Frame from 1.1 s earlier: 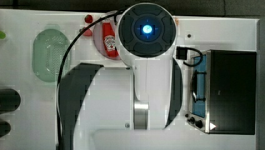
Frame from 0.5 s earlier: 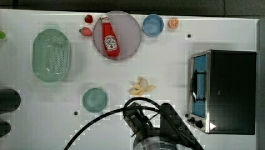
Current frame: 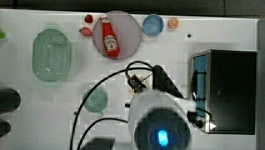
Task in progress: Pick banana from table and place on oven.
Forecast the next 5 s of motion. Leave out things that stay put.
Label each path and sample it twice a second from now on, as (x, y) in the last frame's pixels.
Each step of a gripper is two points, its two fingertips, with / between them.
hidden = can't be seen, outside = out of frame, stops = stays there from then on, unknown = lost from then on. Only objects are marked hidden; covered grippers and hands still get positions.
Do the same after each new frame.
peeled yellow toy banana: (142, 87) (142, 87) (142, 87) (142, 87) (142, 86) (143, 83) (147, 78) (163, 77) hidden (233, 91) (231, 91)
gripper: (153, 106)/(137, 84) (152, 101)/(142, 84) (150, 96)/(140, 82) (146, 98)/(138, 85) (144, 91)/(140, 85) (145, 90)/(141, 84) (150, 82)/(144, 74) (189, 80)/(183, 70) (234, 93)/(228, 85) (245, 102)/(239, 95) (246, 100)/(234, 85)

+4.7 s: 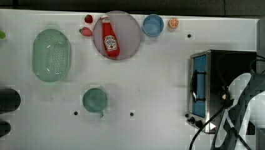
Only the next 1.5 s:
peeled yellow toy banana: (233, 91) (229, 90) (227, 90) hidden
gripper: (246, 98)/(239, 90) (249, 100)/(234, 83) (240, 105)/(222, 88) (193, 93)/(174, 70)

